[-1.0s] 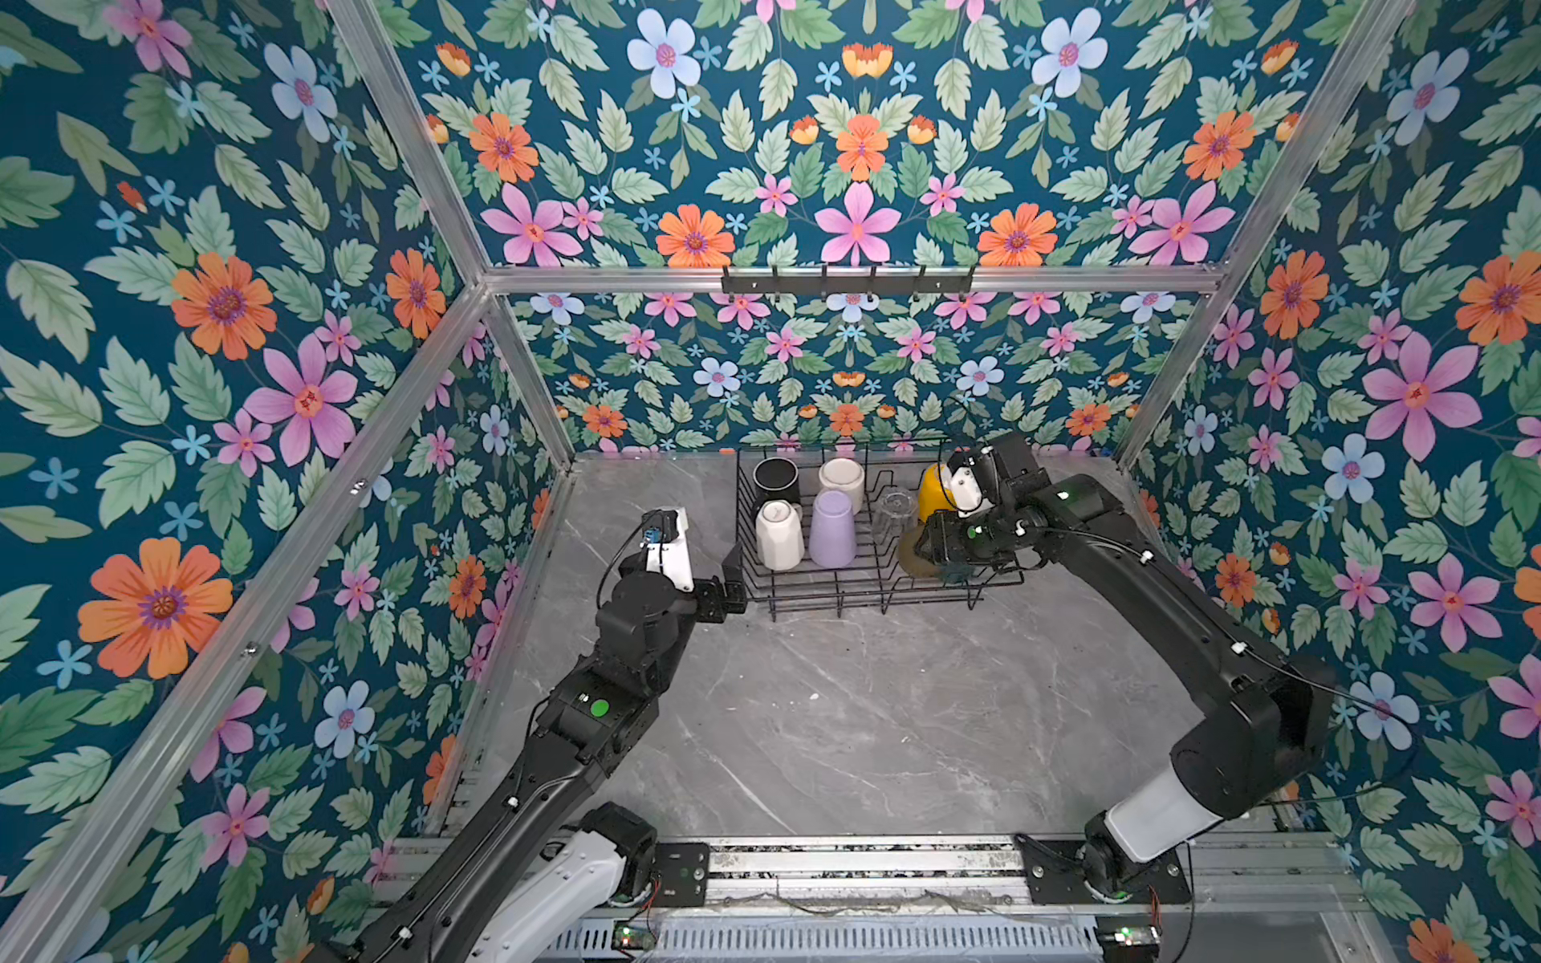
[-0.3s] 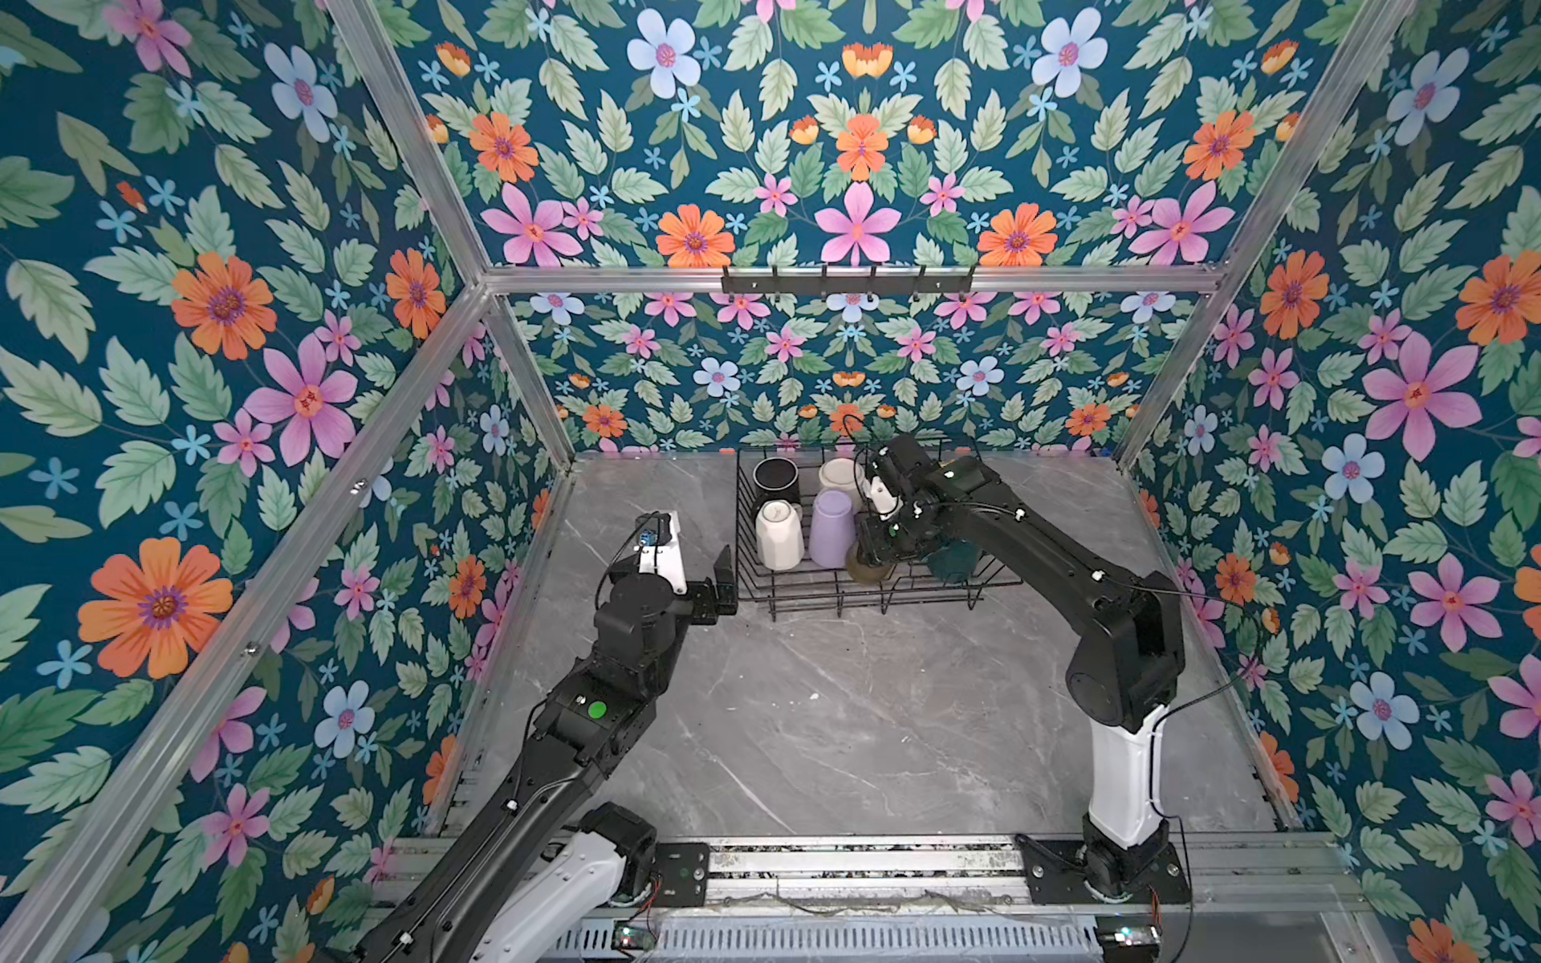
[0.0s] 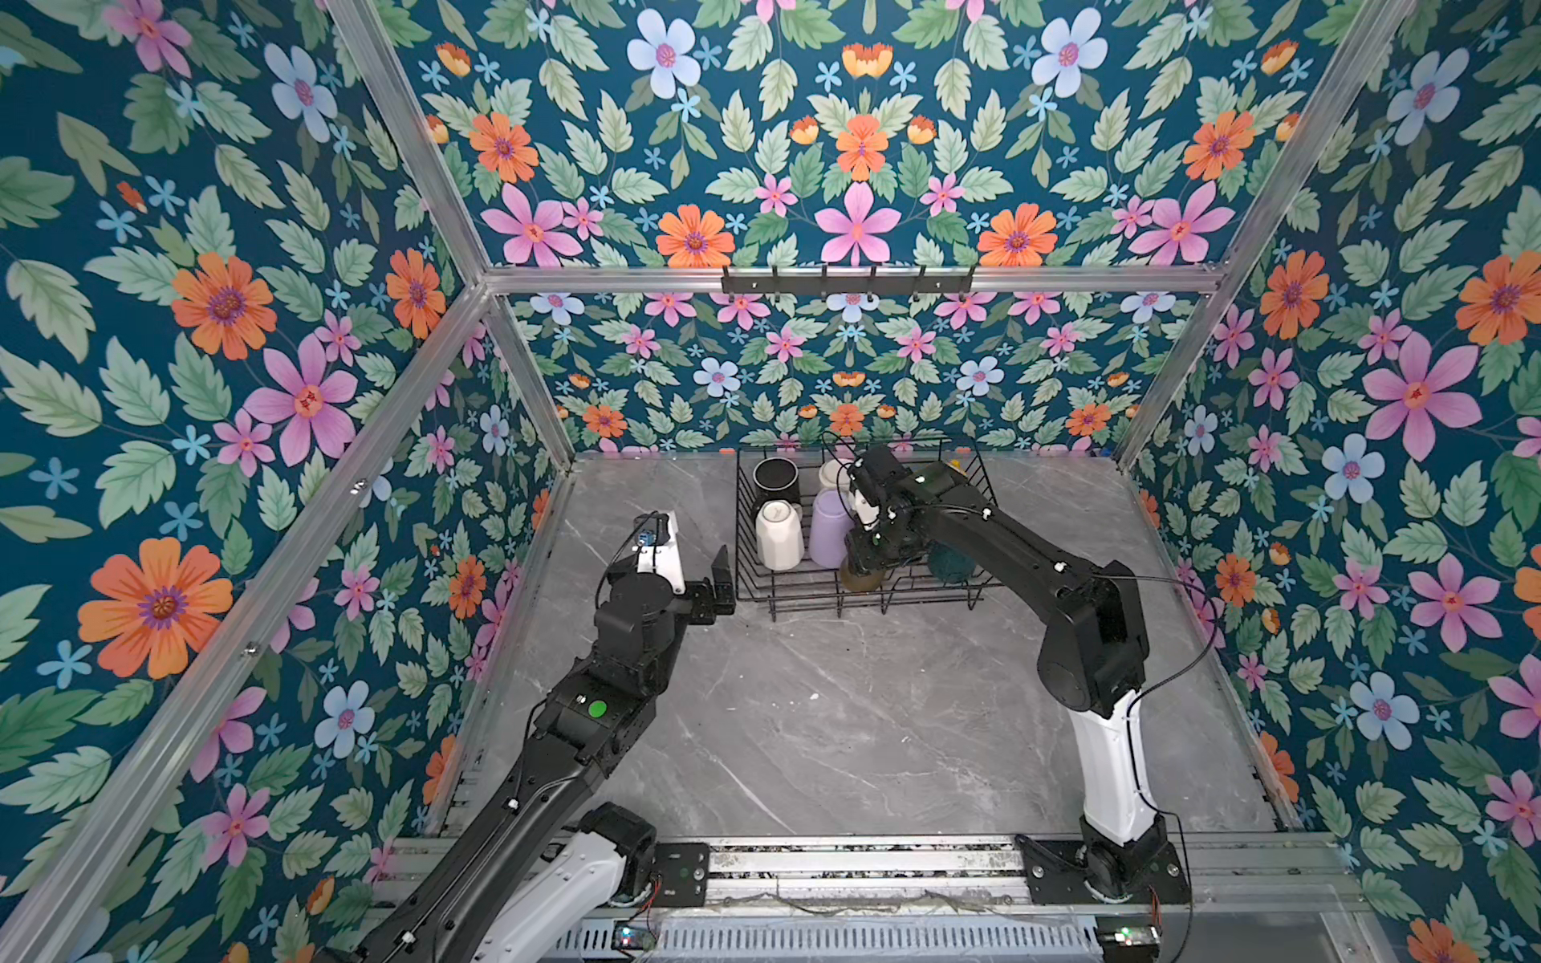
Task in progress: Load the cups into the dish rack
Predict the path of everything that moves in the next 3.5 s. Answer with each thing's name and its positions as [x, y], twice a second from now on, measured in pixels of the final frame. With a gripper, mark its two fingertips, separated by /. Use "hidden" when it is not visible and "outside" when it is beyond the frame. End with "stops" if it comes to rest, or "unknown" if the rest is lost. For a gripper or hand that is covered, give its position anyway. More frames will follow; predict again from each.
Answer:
robot's left gripper: [655, 550]/[726, 551] [653, 552]/[723, 553] [650, 553]/[721, 552] [647, 552]/[718, 551] [640, 547]/[711, 544] [603, 593]/[668, 576] [585, 612]/[647, 592] [590, 592]/[652, 576]
robot's right gripper: [855, 569]/[886, 561] [854, 576]/[885, 567] [850, 575]/[886, 564] [850, 565]/[894, 553] [929, 553]/[988, 548] [1030, 587]/[1091, 600] [1038, 608]/[1099, 620] [1026, 596]/[1085, 602]

